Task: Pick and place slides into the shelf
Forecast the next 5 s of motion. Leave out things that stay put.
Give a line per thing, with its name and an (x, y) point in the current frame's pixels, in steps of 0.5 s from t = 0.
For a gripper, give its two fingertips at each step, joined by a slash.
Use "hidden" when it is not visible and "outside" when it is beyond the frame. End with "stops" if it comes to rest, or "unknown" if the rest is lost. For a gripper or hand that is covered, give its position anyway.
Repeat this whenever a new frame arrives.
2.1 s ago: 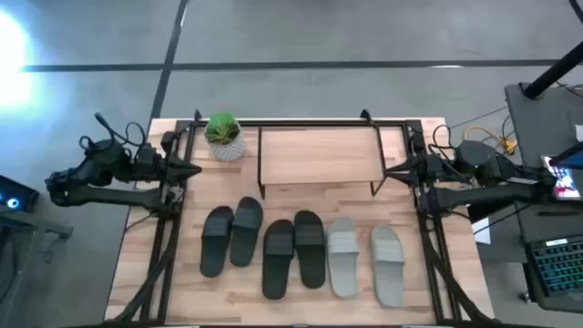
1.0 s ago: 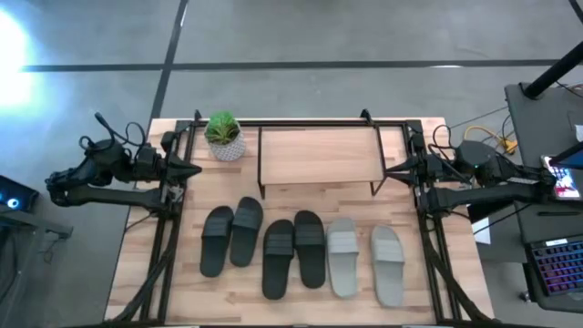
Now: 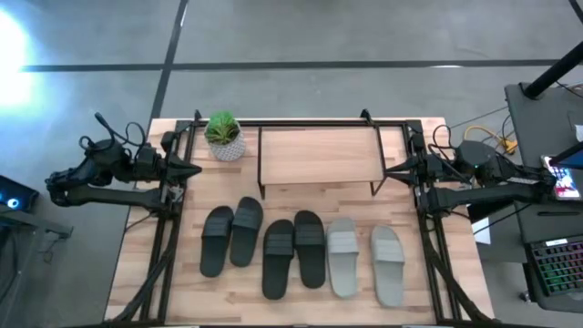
robot's left gripper: (213, 173)/(213, 173) (213, 173)/(213, 173) (213, 173)/(213, 173) (211, 163)/(211, 163) (183, 141)/(183, 141) (196, 137)/(196, 137) (221, 139)/(221, 139) (221, 139)/(221, 139) (228, 143)/(228, 143) (235, 147)/(235, 147) (242, 150)/(242, 150)
robot's right gripper: (381, 174)/(381, 173) (381, 176)/(381, 175) (383, 166)/(383, 166) (361, 167)/(361, 167) (360, 156)/(355, 150) (351, 142)/(348, 134) (353, 159)/(360, 149) (372, 191)/(380, 181) (391, 233)/(400, 223) (405, 251)/(416, 245) (380, 258)/(392, 256)

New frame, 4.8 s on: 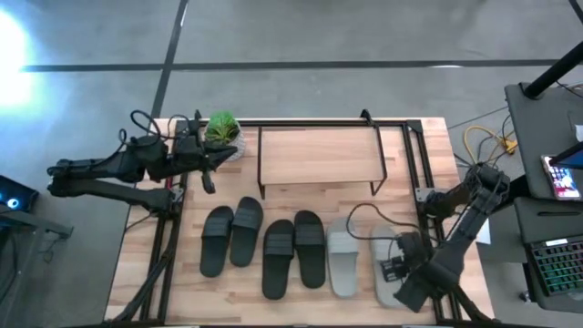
light gray slide sandal: (387, 266) (387, 266) (387, 266) (387, 266) (387, 266) (387, 266) (387, 266) (386, 260) (386, 258) (379, 250) (371, 240)
robot's left gripper: (239, 149)/(239, 149) (244, 150)/(244, 150) (244, 146)/(244, 146) (251, 146)/(251, 146) (262, 153)/(262, 153) (268, 158)/(268, 158) stops
robot's right gripper: (400, 264)/(413, 261) (364, 250)/(375, 247) (363, 227)/(373, 225) (399, 244)/(410, 236) (403, 249)/(411, 239) (392, 272)/(397, 260) (390, 263)/(395, 253) (392, 247)/(396, 240) (393, 244)/(394, 242) (393, 242)/(393, 242) (377, 226)/(377, 226)

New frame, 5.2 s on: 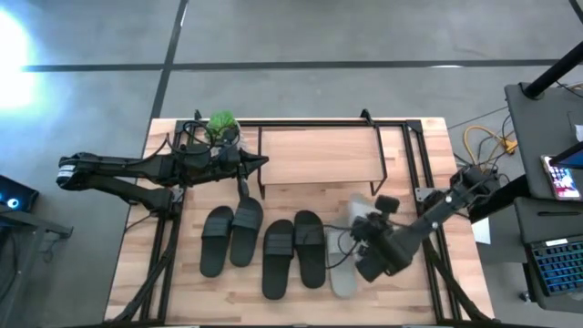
light gray slide sandal: (367, 236) (356, 186) (358, 155) (358, 146) (359, 146) (360, 149) (361, 149) (362, 150) (362, 151) stops
robot's right gripper: (365, 212)/(365, 212) (350, 172)/(350, 172) (368, 138)/(368, 137) (368, 130)/(368, 130) (358, 130)/(358, 130) (363, 136)/(363, 136) (361, 136)/(361, 136) (362, 133)/(362, 132) (366, 137)/(367, 132) (365, 139)/(367, 132) (373, 143)/(375, 136)

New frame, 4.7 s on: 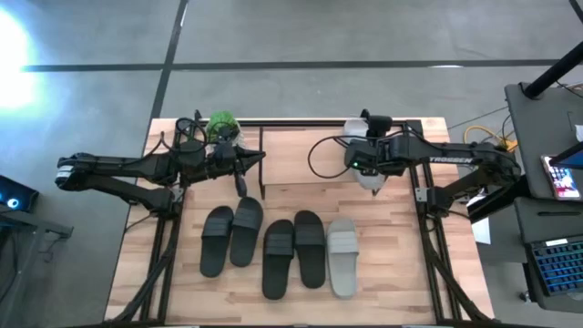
robot's right gripper: (366, 141)/(368, 133) (371, 148)/(374, 139) (374, 168)/(377, 156) (375, 217)/(378, 205) (364, 257)/(369, 245) (346, 278)/(351, 266) (341, 262)/(346, 252) (345, 255)/(349, 245) (342, 254)/(345, 244) (342, 242)/(345, 232) (340, 235)/(342, 231)

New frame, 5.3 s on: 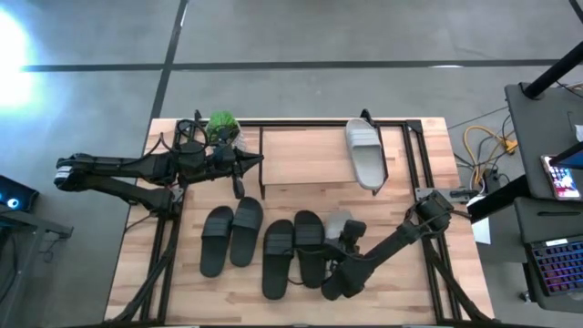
light gray slide sandal: (337, 250) (333, 245) (332, 233) (335, 204) (334, 182) (333, 161) (331, 154) (332, 151) (335, 152) stops
robot's right gripper: (341, 231)/(341, 231) (337, 227)/(337, 227) (340, 212)/(340, 212) (340, 186)/(340, 186) (338, 156)/(338, 156) (336, 144)/(336, 144) (330, 135)/(330, 135) (332, 136)/(332, 136) (338, 134)/(338, 134) stops

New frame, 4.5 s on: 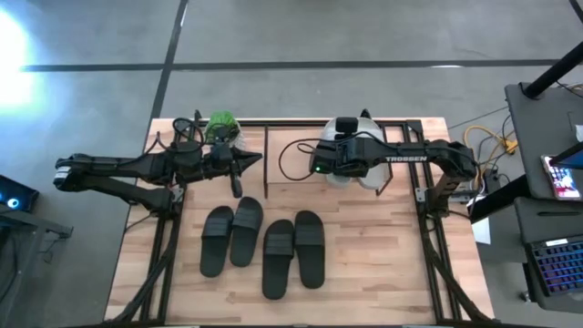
robot's left gripper: (262, 155)/(262, 155) (261, 155)/(261, 155) (261, 155)/(261, 155) (260, 154)/(260, 154) (259, 154)/(259, 154) (258, 153)/(258, 153) (256, 152)/(256, 152) (256, 152)/(256, 152) (256, 152)/(256, 152) (251, 157)/(251, 157) (234, 179)/(234, 179)
robot's right gripper: (340, 136)/(340, 136) (340, 138)/(341, 134) (341, 131)/(342, 126) (339, 139)/(340, 132) (343, 138)/(345, 127) (341, 145)/(344, 131) (344, 141)/(349, 125) (344, 151)/(348, 135) (343, 168)/(349, 151) (322, 213)/(323, 195) (306, 206)/(308, 188)

